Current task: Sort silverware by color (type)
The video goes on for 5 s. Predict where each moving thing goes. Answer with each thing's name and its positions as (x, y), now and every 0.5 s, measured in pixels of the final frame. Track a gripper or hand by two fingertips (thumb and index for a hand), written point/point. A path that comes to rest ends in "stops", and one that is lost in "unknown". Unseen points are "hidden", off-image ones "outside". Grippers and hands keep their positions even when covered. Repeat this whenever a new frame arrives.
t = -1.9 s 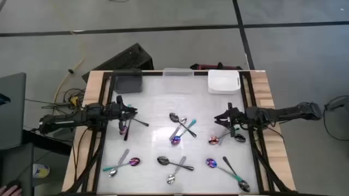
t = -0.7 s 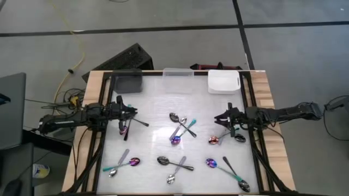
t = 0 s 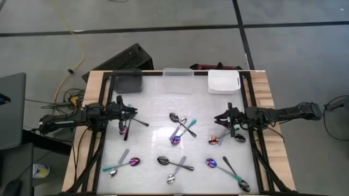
black spoon: (232, 131) (232, 131) (232, 131) (232, 131) (232, 131) (232, 131) (232, 131) (229, 129) (226, 127) hidden hidden
iridescent spoon with copper bowl: (222, 137) (222, 137) (222, 137) (222, 137) (222, 137) (222, 137) (222, 137) (221, 136) (216, 136) (210, 136) (210, 136)
robot's left gripper: (137, 110)/(138, 112) (137, 110)/(138, 112) (136, 106)/(137, 108) (138, 101)/(139, 103) (145, 96)/(146, 99) (146, 95)/(147, 100) stops
robot's right gripper: (214, 122)/(214, 118) (214, 122)/(214, 118) (215, 113)/(215, 109) (209, 120)/(209, 116) (225, 125)/(229, 121) (222, 125)/(227, 119) (221, 128)/(225, 122) (222, 126)/(222, 126) (211, 112)/(211, 112) (213, 77)/(213, 77) (216, 73)/(216, 72)

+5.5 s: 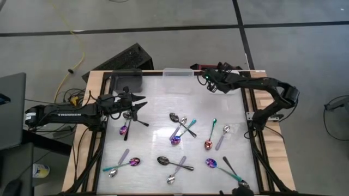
black spoon: (135, 119) (135, 119) (135, 119) (135, 119) (135, 119) (135, 119) (135, 119) (140, 116) (145, 112) (171, 96) (202, 84)
robot's left gripper: (146, 97)/(147, 101) (146, 97)/(147, 102) (146, 98)/(147, 102) (147, 102)/(148, 107) (140, 114)/(141, 118) (136, 121)/(135, 125) (138, 118)/(137, 122) (137, 119)/(136, 122) (143, 115)/(143, 115) (177, 94)/(177, 94) (207, 83)/(207, 83)
robot's right gripper: (217, 75)/(219, 72) (218, 79)/(223, 73) (212, 111)/(216, 105) (213, 130)/(217, 124) (199, 133)/(200, 126) (198, 130)/(198, 123) (197, 129)/(197, 122) (197, 129)/(197, 122) (201, 130)/(201, 122) (215, 127)/(216, 119) (222, 123)/(225, 115)

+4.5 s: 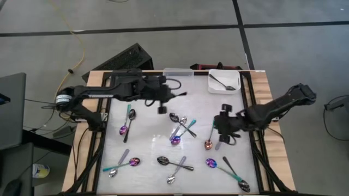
black spoon: (171, 96) (202, 84) (216, 80) (217, 79) (215, 76) (214, 75) (211, 74) (201, 77) (190, 80) (180, 81) (169, 82)
hand on the right: outside outside (214, 194)/(208, 192) (215, 191)/(209, 188) (213, 188)/(207, 184) (211, 188)/(204, 185) (206, 193)/(198, 192) outside outside outside outside
robot's left gripper: (177, 94)/(177, 94) (207, 83)/(207, 83) (221, 79)/(221, 79) (222, 78)/(222, 78) (221, 75)/(221, 75) (219, 74)/(219, 74) (214, 73)/(214, 73) (208, 79)/(208, 79) (188, 80)/(188, 80) (172, 85)/(172, 85) (166, 81)/(166, 81)
robot's right gripper: (215, 127)/(216, 119) (222, 123)/(225, 115) (224, 124)/(227, 116) (224, 123)/(227, 115) (224, 124)/(226, 116) (229, 106)/(234, 100) (239, 85)/(245, 81) (227, 84)/(232, 80) (216, 78)/(220, 74) (197, 77)/(200, 73) (182, 82)/(184, 78)

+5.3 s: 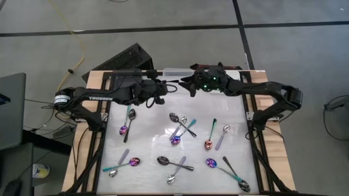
black spoon: (163, 82) (164, 83) (164, 83) (170, 81) (197, 75) (218, 70) (219, 76) (219, 82) (219, 86) stops
robot's left gripper: (166, 80)/(166, 80) (167, 81)/(167, 81) (166, 81)/(166, 81) (165, 82)/(165, 82) (161, 81)/(162, 85) (153, 79)/(155, 83) (154, 79)/(155, 84) (154, 79)/(155, 84) (158, 94)/(158, 98) (160, 112)/(159, 117) (159, 111)/(159, 116)
robot's right gripper: (178, 83)/(181, 79) (177, 82)/(179, 79) (173, 80)/(174, 79) (174, 80)/(174, 80) (186, 77)/(186, 77) (229, 69)/(229, 68) (223, 71)/(223, 71) (222, 73)/(227, 71) (213, 90)/(215, 86) (202, 126)/(201, 120) (198, 130)/(196, 124)

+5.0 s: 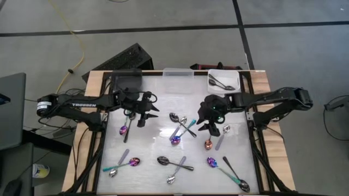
silver spoon: (178, 128) (178, 128) (178, 128) (178, 128) (178, 128) (178, 128) (178, 128) (178, 129) (177, 131) (175, 125) (173, 120)
iridescent spoon with purple bowl: (183, 133) (183, 133) (183, 133) (183, 133) (183, 133) (183, 133) (183, 133) (183, 134) (183, 134) (182, 140) (180, 146)
robot's left gripper: (159, 111)/(159, 116) (157, 113)/(157, 117) (155, 122)/(155, 126) (152, 130)/(152, 134) (153, 125)/(153, 130) (151, 126)/(151, 130) (152, 122)/(153, 127) (153, 121)/(154, 126) (153, 121)/(153, 125) (150, 122)/(151, 126) (150, 123)/(151, 127)
robot's right gripper: (198, 130)/(196, 124) (194, 136)/(193, 130) (214, 140)/(219, 136) (190, 150)/(191, 144) (183, 136)/(182, 129) (180, 129)/(177, 124) (179, 129)/(177, 125) (179, 131)/(176, 128) (176, 131)/(175, 130) (167, 124)/(166, 122) (165, 106)/(164, 104)

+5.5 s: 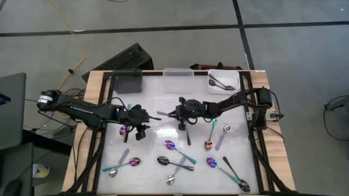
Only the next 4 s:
black spoon: (130, 124) (130, 124) (130, 124) (130, 124) (130, 124) (130, 124) (130, 124) (128, 120) (138, 103)
black spoon: (187, 127) (198, 119) stops
silver spoon: (170, 115) (171, 100) (175, 80) (178, 86) stops
robot's left gripper: (150, 122)/(151, 127) (150, 122)/(151, 126) (151, 122)/(151, 127) (151, 122)/(151, 126) (139, 123)/(141, 126) (130, 121)/(133, 123) (129, 123)/(131, 126) (133, 124)/(134, 124) (153, 106)/(153, 106)
robot's right gripper: (168, 116)/(168, 115) (170, 96)/(170, 94) (177, 79)/(177, 77) (180, 80)/(181, 73) (194, 116)/(192, 108) (198, 126)/(195, 118) stops

